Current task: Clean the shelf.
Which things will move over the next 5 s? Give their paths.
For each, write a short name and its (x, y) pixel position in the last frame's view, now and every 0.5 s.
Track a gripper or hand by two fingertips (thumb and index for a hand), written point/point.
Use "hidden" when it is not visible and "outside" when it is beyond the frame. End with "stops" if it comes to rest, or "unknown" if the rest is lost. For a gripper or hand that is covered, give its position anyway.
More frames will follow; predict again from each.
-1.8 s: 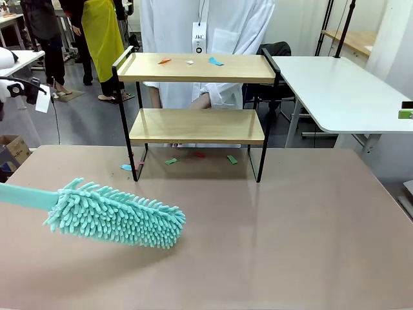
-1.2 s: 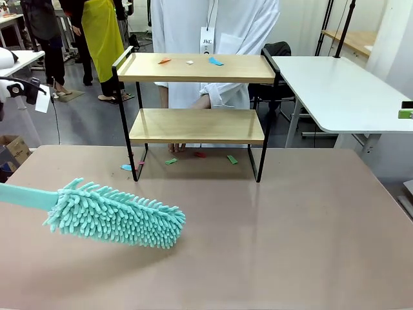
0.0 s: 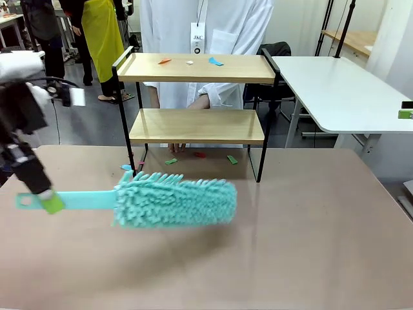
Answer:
teal microfiber duster: (132, 201) (173, 188) (198, 182) (208, 184) (223, 180) (231, 175) (232, 176) (232, 178) (233, 177) (226, 176) (208, 177)
hand on the right: (176, 139)/(171, 152) (198, 114)/(194, 124) (223, 110)/(220, 120) (238, 130)/(237, 140) (236, 134)/(235, 144) stops
robot's left gripper: (48, 210)/(47, 208) (130, 209)/(127, 208) (146, 207)/(142, 206) (177, 218)/(173, 217) (205, 209)/(200, 209) (222, 202)/(218, 203) (224, 205)/(219, 206) (228, 208)/(224, 209) (226, 207)/(221, 207) (217, 209)/(213, 210) (197, 206)/(193, 206)

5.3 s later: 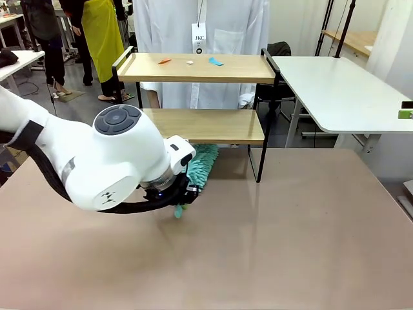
teal microfiber duster: (197, 177) (170, 178) (154, 176) hidden hidden (153, 164) (178, 160) (188, 169) (148, 196) (112, 215) (97, 207)
robot's left gripper: (185, 207)/(180, 207) (160, 208)/(156, 208) (136, 206)/(132, 206) (134, 197)/(129, 197) (131, 203)/(127, 202) (143, 185)/(138, 184) (156, 178)/(152, 176) (142, 185)/(140, 183) (85, 201)/(84, 198) (8, 213)/(10, 208) outside

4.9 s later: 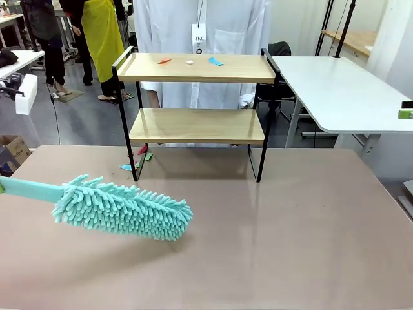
teal microfiber duster: (97, 206) (96, 213) (96, 213) (96, 213) (98, 211) (102, 207) (106, 203) (127, 173) (167, 106) (198, 45) (223, 6)
hand on the right: (235, 136)/(234, 145) (235, 136)/(234, 145) (228, 119)/(227, 130) (211, 77)/(209, 84) (201, 52)/(198, 56) (200, 52)/(198, 56) (200, 52)/(198, 56) (201, 47)/(198, 49) (208, 59)/(204, 60) (223, 106)/(220, 112) (232, 135)/(230, 144)
robot's left gripper: outside outside outside outside outside outside outside (27, 178)/(29, 173) (69, 115)/(70, 113) (130, 45)/(125, 46) (200, 7)/(193, 8)

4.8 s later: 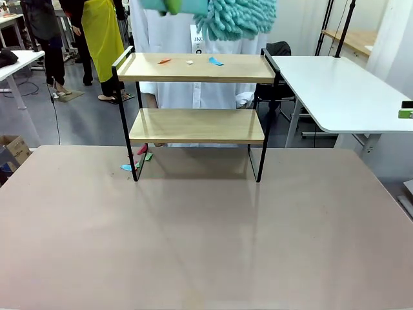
teal microfiber duster: (216, 8) (233, 3) (241, 8) (248, 18) (262, 42) (263, 59) (253, 62) (227, 63) (180, 70) (127, 70) (105, 41)
orange paper scrap: (165, 61) (165, 61) (165, 61) (165, 61) (165, 61) (165, 61) (165, 61) (165, 61) (165, 61) hidden (134, 127)
white paper scrap: (190, 63) (190, 63) (190, 63) (190, 63) (190, 63) (190, 63) (190, 63) (190, 63) hidden hidden (116, 181)
blue paper scrap: (216, 61) (216, 61) (216, 61) (216, 61) (216, 61) (216, 61) (216, 61) hidden hidden hidden (126, 172)
robot's left gripper: (177, 11)/(170, 12) (220, 3)/(212, 4) (225, 6)/(217, 7) (252, 34)/(245, 35) (268, 57)/(261, 57) (269, 75)/(262, 76) (264, 77)/(257, 78) (234, 81)/(228, 81) (185, 91)/(179, 91) (122, 91)/(115, 90) (92, 59)/(85, 56)

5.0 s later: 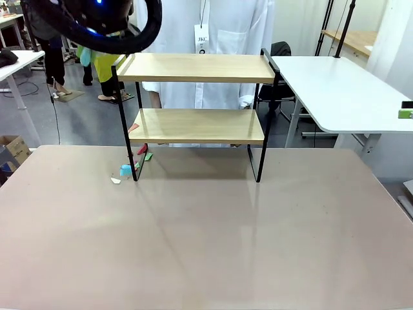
teal microfiber duster: (105, 41) (108, 36) (114, 19) (119, 26) (134, 84) (149, 142) (132, 184) (113, 196) (111, 195) (111, 195) (123, 192)
robot's left gripper: (92, 59)/(85, 56) (98, 49)/(90, 46) (103, 38)/(96, 35) (85, 56)/(79, 54) (101, 78)/(98, 76) (86, 136)/(86, 132) (43, 175)/(45, 171) (30, 171)/(32, 167) (30, 174)/(32, 169) (30, 174)/(32, 169) (48, 175)/(50, 171)
robot's right gripper: (403, 107)/(400, 114) (403, 107)/(400, 114) (403, 107)/(400, 114) (403, 107)/(400, 114) (403, 107)/(400, 114) (403, 107)/(400, 114) (403, 107)/(400, 114) (403, 107)/(400, 114) (403, 107)/(400, 114) (403, 107)/(400, 114) (388, 104)/(392, 112)

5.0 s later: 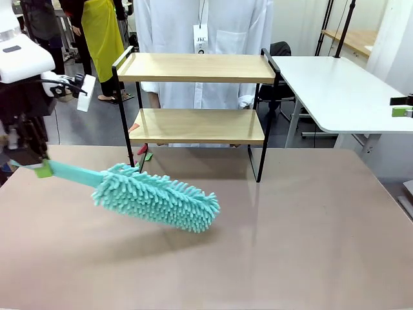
teal microfiber duster: (123, 192) (178, 177) (196, 167) (206, 161) (205, 162) (205, 162) (205, 162) (204, 163) stops
robot's left gripper: (48, 175)/(50, 171) (96, 178)/(97, 174) (118, 175)/(118, 172) (123, 174)/(124, 170) (122, 174)/(123, 170) (122, 174)/(123, 170) (122, 174)/(123, 170) (122, 174)/(123, 170) (121, 174)/(121, 170) (120, 174)/(121, 170) (118, 177)/(120, 165)
robot's right gripper: (388, 104)/(392, 112) (353, 105)/(368, 113) (327, 104)/(340, 113) (321, 106)/(332, 118) (306, 122)/(319, 134) (291, 141)/(304, 154) (271, 145)/(283, 158) (250, 152)/(262, 166) (246, 159)/(250, 164) stops

